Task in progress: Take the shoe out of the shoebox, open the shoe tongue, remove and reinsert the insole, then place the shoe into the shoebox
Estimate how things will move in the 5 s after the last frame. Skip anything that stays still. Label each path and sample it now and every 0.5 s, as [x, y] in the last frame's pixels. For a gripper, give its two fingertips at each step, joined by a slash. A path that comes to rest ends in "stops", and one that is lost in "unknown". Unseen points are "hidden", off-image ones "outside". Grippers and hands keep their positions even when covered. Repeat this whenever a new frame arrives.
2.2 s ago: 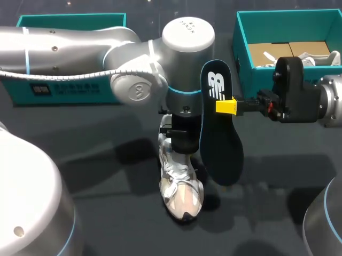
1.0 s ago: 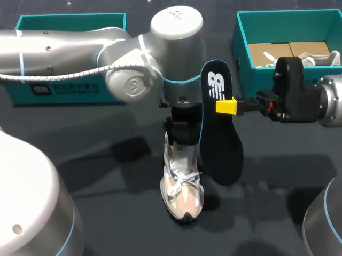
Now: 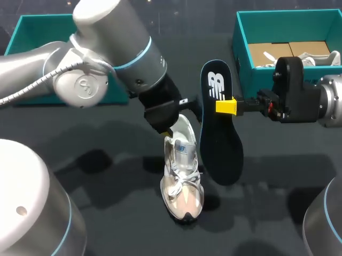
black and blue insole: [220, 125] [220, 125] [220, 125] [220, 125] [220, 125] [233, 114] [241, 105] [241, 98] [235, 94] [221, 92] [211, 94]
robot's left gripper: [201, 128]/[172, 136] [208, 111]/[183, 124] [204, 105]/[182, 122] [206, 98]/[189, 117] [201, 89]/[190, 110] [197, 79]/[190, 102] [190, 71]/[185, 95] [189, 71]/[185, 95] [191, 74]/[188, 98] [193, 78]/[192, 98] [199, 83]/[197, 96]
robot's right gripper: [215, 107]/[215, 107] [215, 107]/[215, 107] [215, 107]/[215, 107] [215, 107]/[215, 107] [215, 107]/[215, 107] [221, 99]/[221, 99] [241, 80]/[240, 80] [237, 74]/[237, 75] [227, 69]/[227, 70] [213, 70]/[213, 71] [201, 72]/[201, 73]

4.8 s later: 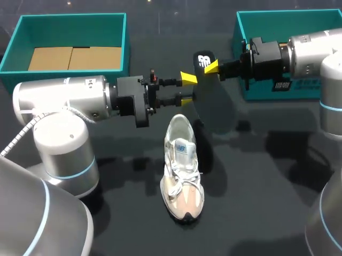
black and blue insole: [212, 94] [208, 95] [206, 96] [205, 96] [196, 97] [182, 99] [169, 101] [162, 96] [158, 84] [154, 77] [150, 71]
robot's left gripper: [196, 82]/[195, 96] [202, 84]/[200, 96] [204, 85]/[202, 95] [206, 90]/[205, 92] [204, 90]/[204, 91] [186, 92]/[186, 93] [171, 97]/[171, 99] [164, 97]/[164, 99] [160, 90]/[160, 91] [151, 74]/[152, 75] [151, 73]/[151, 73]
robot's right gripper: [205, 72]/[205, 73] [198, 72]/[198, 74] [197, 73]/[197, 74] [196, 74]/[196, 75] [197, 70]/[198, 77] [209, 68]/[211, 91] [214, 69]/[215, 93] stops

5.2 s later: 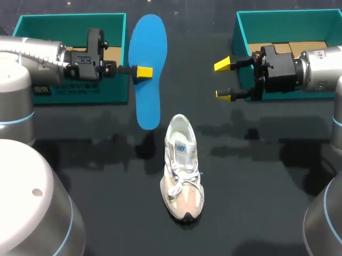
black and blue insole: [148, 69] [155, 78] [166, 86] [176, 90] [179, 91] stops
robot's left gripper: [152, 73]/[152, 73] [156, 77]/[156, 77] [171, 80]/[171, 79] [180, 84]/[180, 83] [183, 85]/[183, 84] stops
robot's right gripper: [214, 69]/[216, 93] [214, 69]/[216, 93] [214, 70]/[216, 93] [214, 71]/[216, 94] [221, 58]/[231, 80] [218, 44]/[238, 63] [194, 29]/[222, 44] [169, 31]/[204, 37] [156, 41]/[194, 39] [151, 37]/[190, 37] [167, 35]/[203, 45]

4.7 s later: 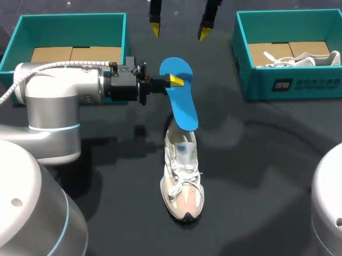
black and blue insole: [180, 92] [180, 92] [180, 92] [180, 92] [179, 92] [175, 81] [171, 60] [170, 46] [170, 47] [171, 54] [171, 62]
robot's left gripper: [183, 85]/[183, 84] [183, 85]/[183, 84] [183, 85]/[183, 84] [183, 85]/[183, 84] [183, 85]/[183, 84] [179, 79]/[179, 78] [174, 61]/[174, 61] [175, 51]/[175, 51] [177, 54]/[176, 56] [177, 58]/[177, 60] [177, 66]/[177, 68]
robot's right gripper: [157, 37]/[195, 40] [173, 37]/[207, 50] [182, 42]/[210, 62] [192, 59]/[215, 80] [196, 68]/[211, 92] [197, 74]/[206, 99] [199, 77]/[205, 101] stops

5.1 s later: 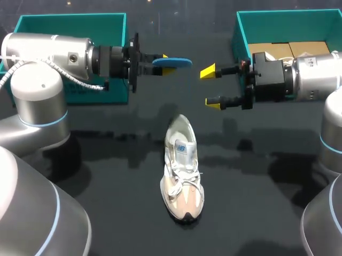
black and blue insole: [172, 63] [174, 70] [180, 74] [187, 75] [188, 76] [189, 76] [190, 77] [194, 77] [196, 76] [201, 75] [201, 73]
robot's left gripper: [177, 66]/[177, 68] [175, 70]/[175, 71] [184, 73]/[183, 74] [191, 72]/[191, 73] [192, 72]/[192, 74] [193, 73]/[193, 74] [192, 74]/[192, 75] [177, 70]/[172, 87] [169, 66]/[159, 90] [154, 65]/[139, 93] [158, 75]/[141, 103]
robot's right gripper: [200, 77]/[205, 101] [200, 77]/[205, 101] [198, 76]/[203, 100] [188, 76]/[193, 97] [184, 80]/[186, 91] [184, 82]/[185, 89] [185, 85]/[186, 86] [191, 83]/[191, 85] [193, 84]/[193, 85] [199, 80]/[199, 81] [199, 80]/[199, 80]

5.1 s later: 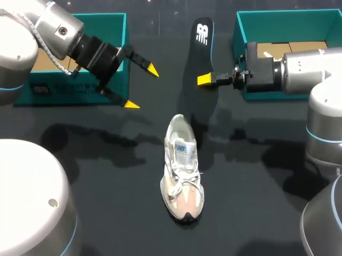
black and blue insole: [201, 73] [201, 78] [196, 80] [190, 81] [186, 83] [183, 84] [179, 85] [179, 88] [178, 91] [177, 95] [177, 100]
robot's left gripper: [156, 79]/[139, 106] [155, 90]/[146, 116] [153, 107]/[145, 131] [157, 118]/[150, 140] [160, 124]/[154, 146] [164, 126]/[156, 147] [165, 127]/[159, 149] stops
robot's right gripper: [197, 82]/[198, 82] [198, 91]/[198, 92] [193, 93]/[193, 93] [186, 96]/[186, 96] [180, 99]/[181, 99] [177, 100]/[177, 99] [175, 101]/[175, 101] [176, 103]/[176, 103] [175, 106]/[175, 105] [174, 111]/[174, 110] [174, 118]/[174, 118]

